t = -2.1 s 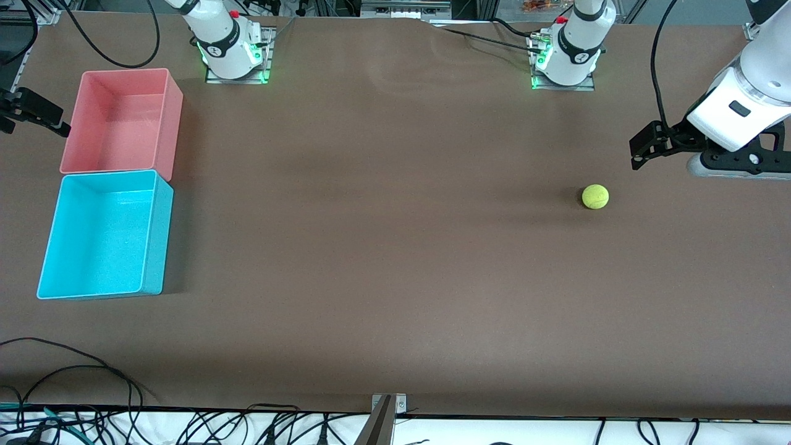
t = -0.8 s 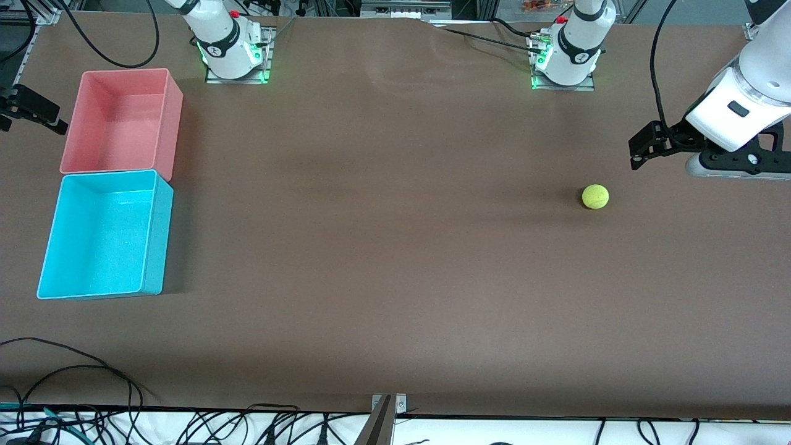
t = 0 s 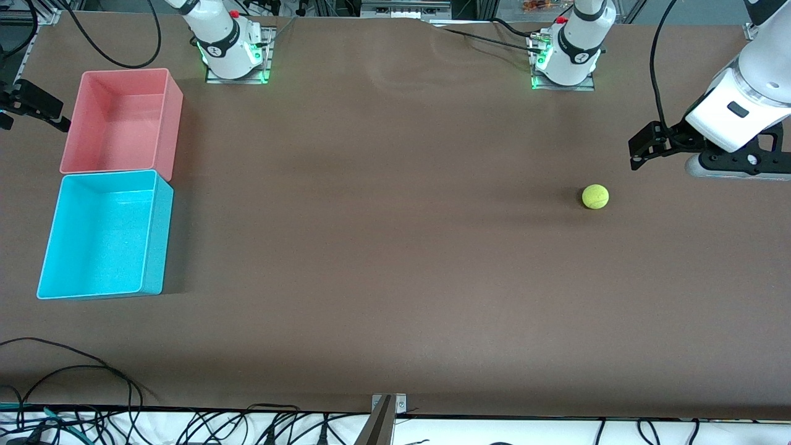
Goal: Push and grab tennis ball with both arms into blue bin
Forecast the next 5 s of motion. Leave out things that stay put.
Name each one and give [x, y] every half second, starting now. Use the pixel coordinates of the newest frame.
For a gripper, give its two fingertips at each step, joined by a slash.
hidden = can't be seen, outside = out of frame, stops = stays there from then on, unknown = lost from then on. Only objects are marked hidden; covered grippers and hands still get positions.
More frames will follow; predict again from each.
robot's left gripper: [635, 164]/[688, 167] [634, 166]/[686, 168] [633, 166]/[686, 168] [633, 167]/[685, 169] [632, 167]/[685, 170] [631, 168]/[683, 171] [631, 168]/[683, 171] [630, 169]/[683, 171] [635, 170]/[687, 172] [645, 182]/[692, 182] [697, 185]/[707, 184]

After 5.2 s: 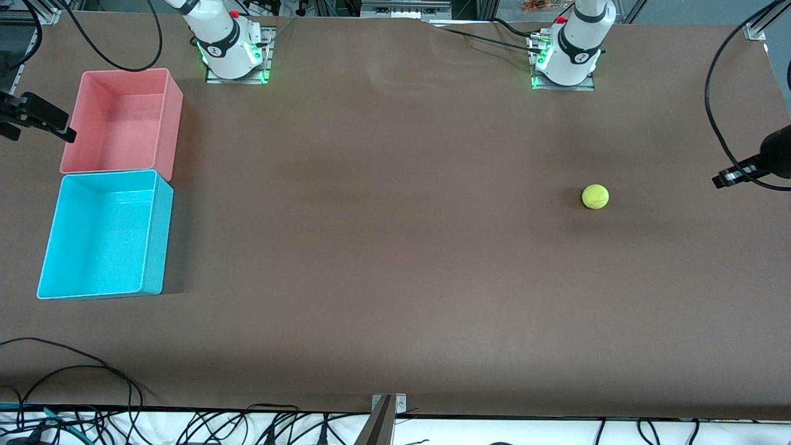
yellow tennis ball: [596, 197] [596, 197] [596, 197] [596, 197] [596, 197] [596, 197] [596, 197] [593, 196] [536, 181] [462, 160] [397, 141]
robot's left gripper: [717, 181]/[717, 181] [706, 189]/[706, 189] [671, 187]/[671, 187] [646, 190]/[646, 190] [640, 193]/[640, 192] [651, 196]/[651, 196] [666, 193]/[666, 193] [635, 203]/[635, 203] [547, 206]/[547, 206] [574, 210]/[574, 210] [606, 204]/[606, 203]
robot's right gripper: [19, 136]/[71, 138] [17, 139]/[69, 141] [16, 145]/[68, 147] [15, 147]/[67, 150] [12, 146]/[64, 150] [11, 147]/[63, 151] [13, 148]/[64, 152] [13, 149]/[64, 152] [14, 149]/[65, 153] [16, 150]/[67, 153] [42, 159]/[92, 160]

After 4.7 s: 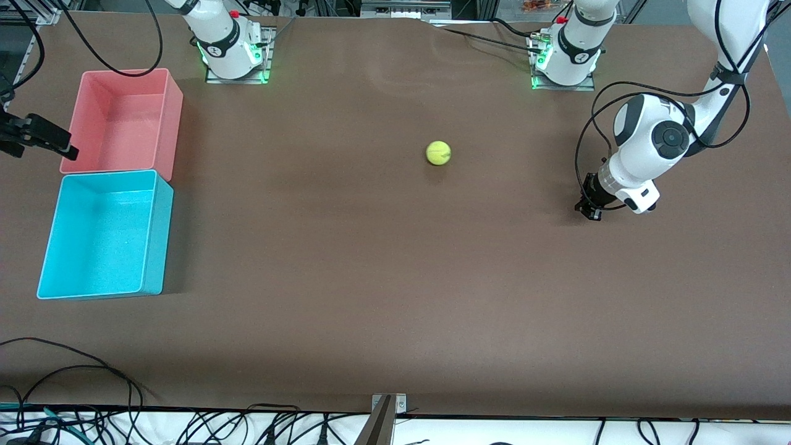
yellow tennis ball: [438, 153] [377, 135] [328, 123] [296, 115] [279, 111] [276, 109] [274, 108] [276, 109] stops
robot's left gripper: [578, 209]/[578, 208] [626, 199]/[626, 199] [662, 204]/[665, 199] [660, 200]/[671, 191] [655, 196]/[695, 187] [658, 184]/[704, 186] [659, 176]/[708, 188] [651, 169]/[701, 183] [645, 165]/[694, 180] [657, 161]/[709, 174] [653, 161]/[705, 173]
robot's right gripper: [24, 153]/[74, 156] [47, 161]/[97, 161] [76, 159]/[124, 157] [99, 156]/[147, 151] [139, 153]/[181, 147] [187, 126]/[221, 120] [220, 121]/[251, 111] [249, 110]/[277, 99] [255, 112]/[283, 101] [259, 114]/[286, 103] [262, 117]/[286, 107]

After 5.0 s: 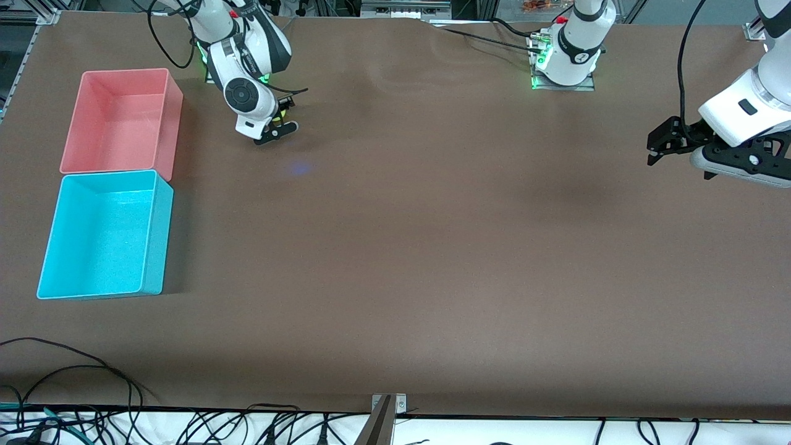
yellow tennis ball: [279, 112] [279, 116] [275, 130] [235, 157] [168, 190] [126, 197] [119, 191] [135, 191] [141, 197] [147, 199] [147, 199]
robot's left gripper: [653, 161]/[704, 173] [650, 157]/[704, 171] [647, 159]/[699, 173] [649, 158]/[702, 172] [647, 158]/[700, 172] [639, 157]/[691, 172] stops
robot's right gripper: [263, 116]/[285, 107] [266, 117]/[285, 110] [265, 132]/[286, 126] [226, 158]/[250, 153] [160, 196]/[187, 190] [119, 202]/[142, 195] [114, 194]/[133, 187] [133, 194]/[150, 188] [129, 199]/[149, 190] [120, 205]/[144, 195] [96, 213]/[124, 202]

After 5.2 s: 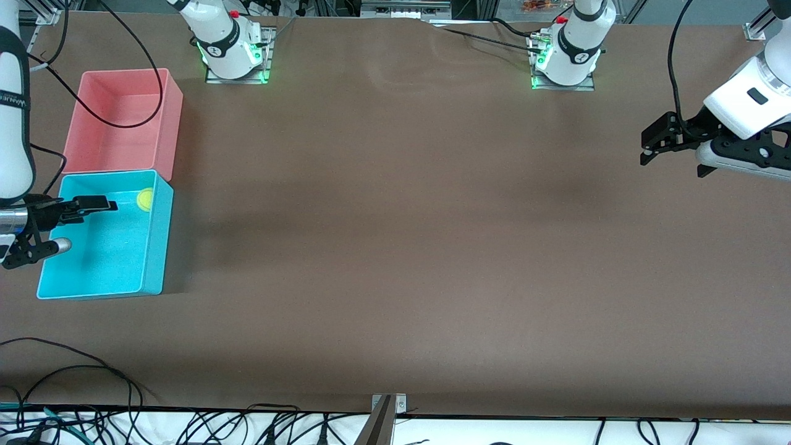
robot's right gripper: [84, 218]/[115, 206] [72, 222]/[111, 214] [40, 222]/[85, 219] outside/[47, 196] [32, 161]/[81, 162] [55, 155]/[104, 154] [65, 156]/[114, 155] [53, 153]/[102, 153] stops

